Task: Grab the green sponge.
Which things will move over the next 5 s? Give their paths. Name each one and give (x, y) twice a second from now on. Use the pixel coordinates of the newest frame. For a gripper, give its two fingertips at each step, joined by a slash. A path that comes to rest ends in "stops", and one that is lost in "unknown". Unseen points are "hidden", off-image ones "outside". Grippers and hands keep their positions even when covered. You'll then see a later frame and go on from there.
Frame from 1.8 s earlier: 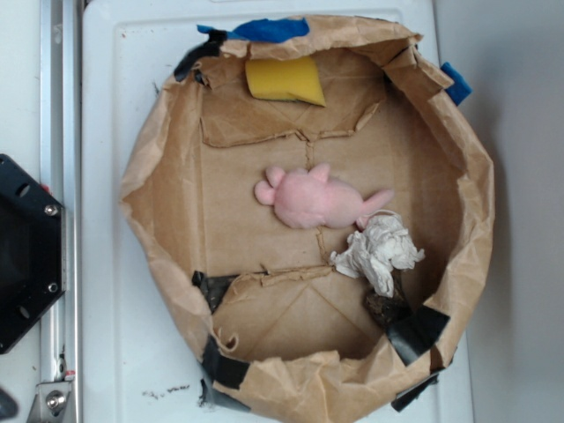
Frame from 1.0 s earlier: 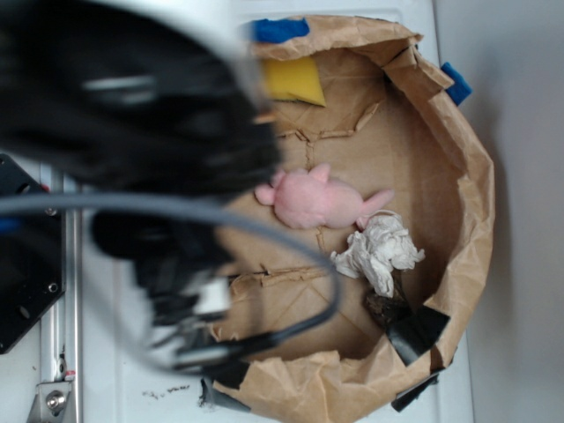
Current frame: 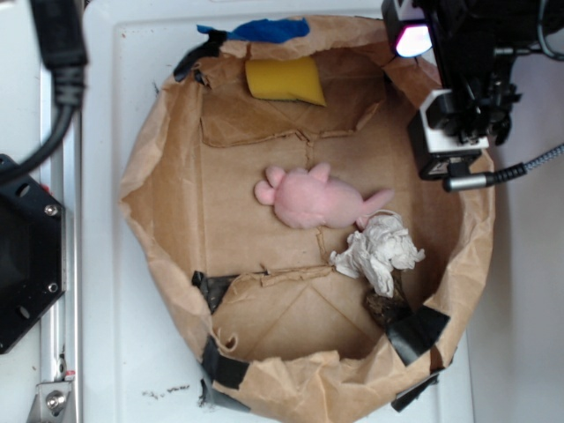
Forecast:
robot's right gripper: (412, 67)/(432, 162) (410, 65)/(430, 160) (375, 127)/(389, 220) (314, 187)/(320, 280) (275, 178)/(280, 264) (262, 129)/(266, 212) (261, 128)/(265, 211) (261, 128)/(265, 212) (261, 128)/(265, 211) (264, 106)/(265, 189) (295, 76)/(292, 155)

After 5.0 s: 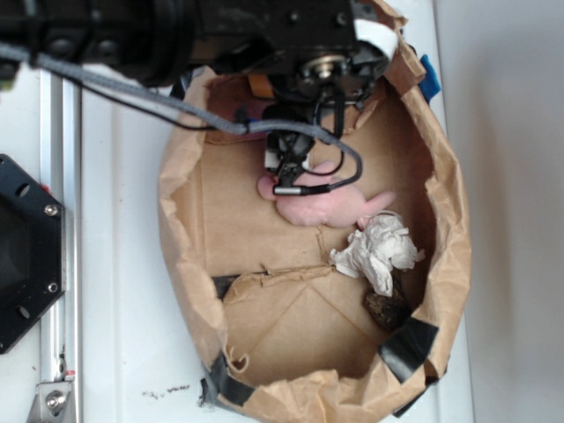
yellow-green sponge: (285, 80) (285, 80) (285, 80) hidden hidden hidden hidden hidden (291, 85) (303, 94) (314, 104)
pink plush toy: (321, 197) (324, 196) (323, 196) (325, 194) (327, 192) (328, 191) (331, 190) (333, 190) stops
crumpled white paper: (379, 251) (378, 253) (377, 253) (376, 254) (375, 256) (374, 257) (378, 256) (383, 253) (389, 251) stops
robot's right gripper: (295, 76)/(292, 155) (306, 66)/(301, 146) (302, 60)/(298, 140) (280, 65)/(276, 143) (281, 59)/(279, 136) (282, 49)/(283, 126) (285, 54)/(285, 129) (292, 70)/(292, 114) (289, 79)/(289, 107) (275, 90)/(275, 112) (307, 99)/(307, 120)

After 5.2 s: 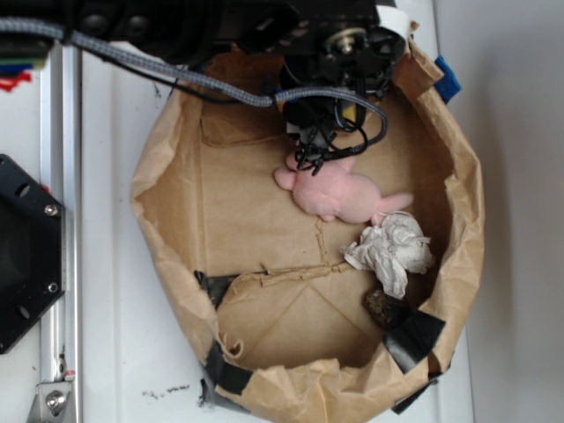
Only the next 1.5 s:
yellow-green sponge: (319, 108) (308, 148) (296, 188) (287, 220)
robot's right gripper: (313, 102)/(313, 124) (314, 132)/(313, 156) (303, 168)/(301, 192) (290, 220)/(288, 245)

